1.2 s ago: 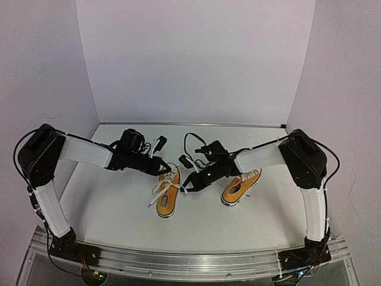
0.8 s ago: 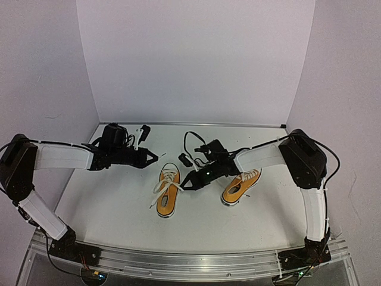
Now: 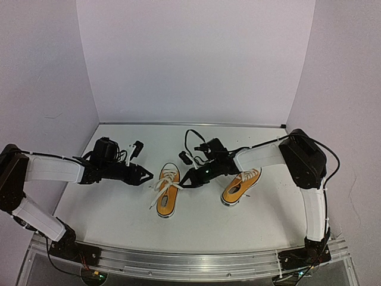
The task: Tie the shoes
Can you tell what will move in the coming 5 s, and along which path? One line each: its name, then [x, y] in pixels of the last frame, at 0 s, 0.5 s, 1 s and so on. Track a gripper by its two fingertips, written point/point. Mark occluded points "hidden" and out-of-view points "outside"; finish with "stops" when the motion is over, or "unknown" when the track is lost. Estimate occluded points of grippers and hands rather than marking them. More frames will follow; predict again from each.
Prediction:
left gripper: [153, 177]/[153, 175] [160, 183]/[161, 180] [160, 183]/[160, 181] [156, 179]/[156, 178] [153, 176]/[154, 174] [152, 186]/[153, 183] [153, 210]/[154, 207] [154, 204]/[155, 202] [158, 193]/[159, 191] [154, 203]/[156, 200] [157, 206]/[158, 204]
right gripper: [181, 187]/[179, 184] [181, 186]/[179, 184] [182, 186]/[181, 185] [183, 187]/[182, 185] [183, 184]/[182, 181] [185, 178]/[184, 175] [189, 170]/[188, 167] stops

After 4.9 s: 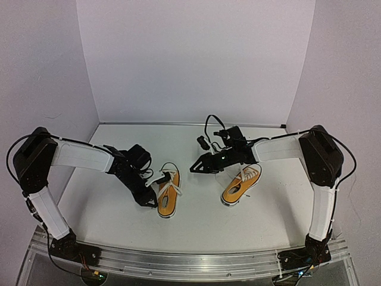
orange sneaker: [168, 190] [168, 190] [168, 190] [168, 190] [168, 190] [168, 190] [168, 190] [168, 190] [167, 184] [158, 165] [146, 158]
white shoelace: [167, 184] [167, 184] [168, 184] [169, 183] [169, 182] [171, 181] [170, 184] [170, 185] [168, 178] [161, 161] [151, 155]
left gripper: [156, 207]/[158, 204] [162, 197]/[163, 195] [170, 183]/[170, 181] [168, 187]/[169, 186] [184, 192]/[185, 190] [186, 192]/[187, 190] [177, 183]/[178, 181] [166, 196]/[172, 191] [162, 195]/[169, 188] [153, 169]/[158, 165] [147, 157]/[153, 152]
right gripper: [190, 172]/[190, 169] [191, 172]/[190, 169] [191, 172]/[190, 169] [191, 172]/[190, 169] [191, 172]/[190, 169] [192, 171]/[191, 168] [192, 170]/[192, 168] [191, 172]/[190, 169] [191, 172]/[190, 169] [194, 167]/[193, 164] [200, 155]/[199, 153]

